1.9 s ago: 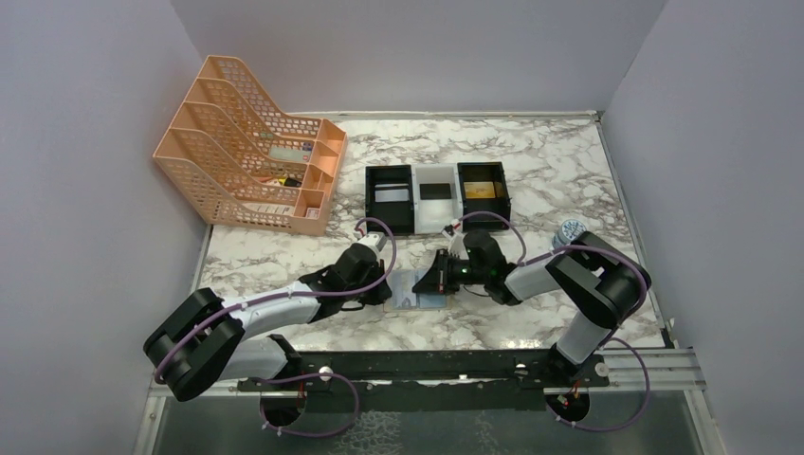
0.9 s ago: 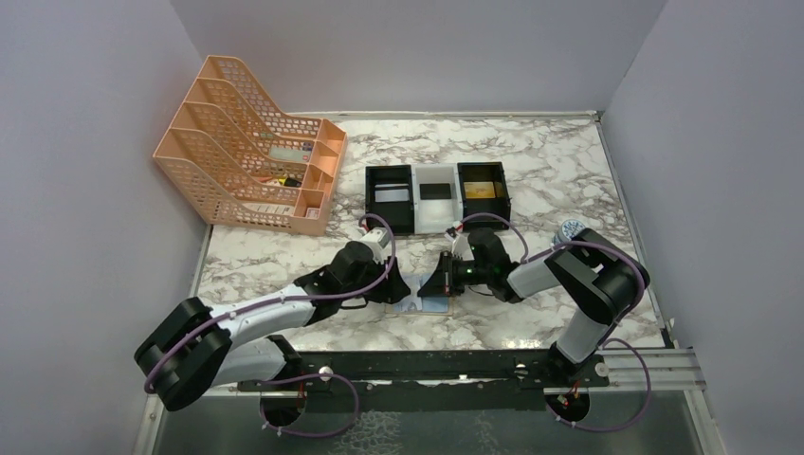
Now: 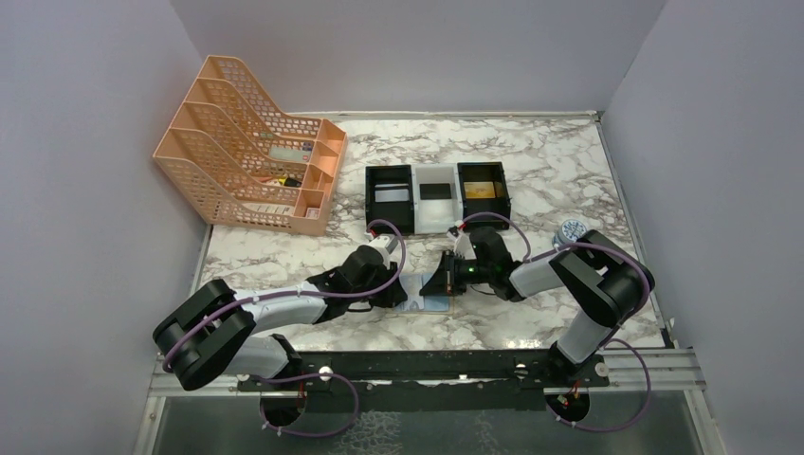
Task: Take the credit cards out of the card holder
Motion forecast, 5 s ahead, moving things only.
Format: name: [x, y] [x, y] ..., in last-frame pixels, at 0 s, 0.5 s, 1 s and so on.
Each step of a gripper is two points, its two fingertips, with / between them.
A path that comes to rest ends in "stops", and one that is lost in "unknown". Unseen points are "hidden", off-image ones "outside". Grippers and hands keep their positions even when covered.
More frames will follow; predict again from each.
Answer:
silver credit card: [415, 292] [415, 292] [418, 292] [420, 292] [420, 292] [420, 292] [421, 292] [427, 287] [432, 284] stops
robot's right gripper: [421, 291]/[422, 291] [421, 290]/[423, 291] [428, 290]/[429, 290] [428, 291]/[429, 291] [427, 290]/[429, 290] [422, 292]/[425, 293] [420, 293]/[421, 293] [429, 286]/[430, 286] [437, 281]/[438, 281] [431, 286]/[432, 287] [431, 285]/[432, 285]

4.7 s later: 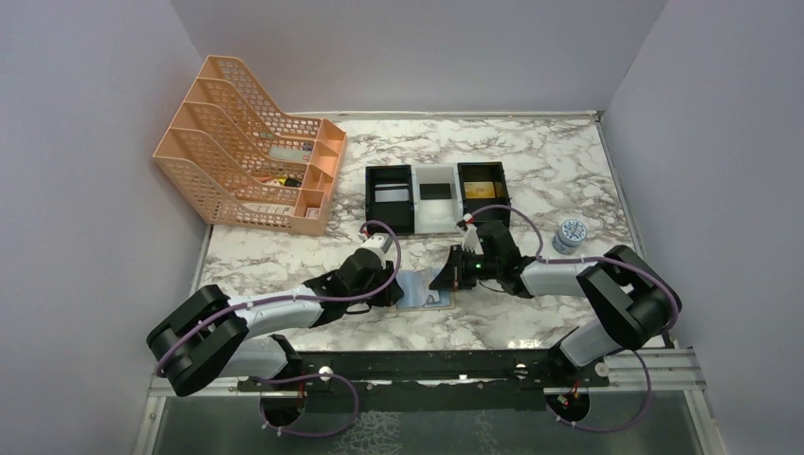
silver credit card: [432, 288] [433, 279] [435, 260] [429, 253] [427, 239] hidden hidden hidden hidden hidden hidden
robot's left gripper: [397, 292]/[403, 293] [401, 292]/[405, 293] [386, 290]/[397, 291] [369, 278]/[398, 282] [327, 243]/[363, 237] [305, 236]/[344, 233] [299, 239]/[338, 235] stops
robot's right gripper: [430, 286]/[431, 286] [433, 281]/[434, 281] [440, 259]/[442, 259] [432, 263]/[433, 262] [433, 245]/[435, 243] [417, 210]/[418, 208] [392, 194]/[393, 192] [389, 186]/[390, 184] [389, 188]/[390, 186] [392, 188]/[393, 186] [392, 199]/[394, 186]

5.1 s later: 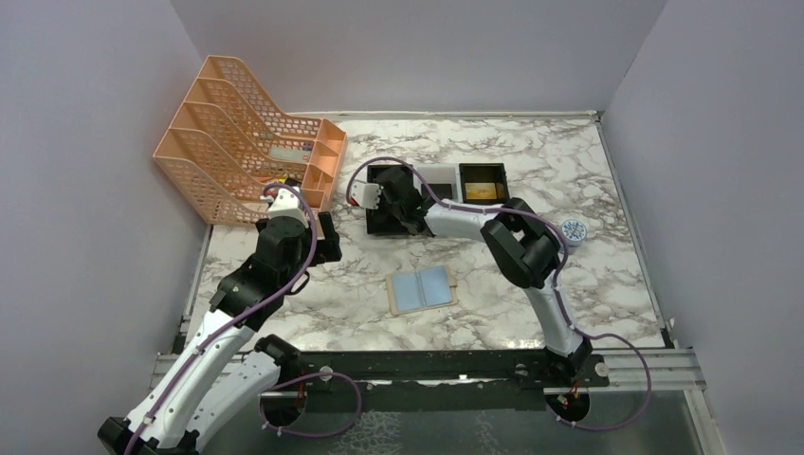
robot's left gripper: [296, 238]/[336, 235] [297, 239]/[337, 236] [313, 243]/[351, 242] [388, 281]/[416, 286] [392, 287]/[416, 288] [396, 288]/[413, 288] [404, 286]/[410, 287] [408, 285]/[411, 286] [368, 272]/[400, 274] [321, 239]/[358, 234] [286, 213]/[328, 203]
robot's right gripper: [392, 200]/[394, 187] [396, 185]/[406, 171] [438, 254]/[454, 248] [435, 272]/[448, 269] [438, 282]/[449, 280] [438, 284]/[449, 283] [435, 286]/[439, 286] [435, 288]/[439, 287] [448, 265]/[465, 263] [487, 217]/[513, 216] [503, 175]/[544, 171]

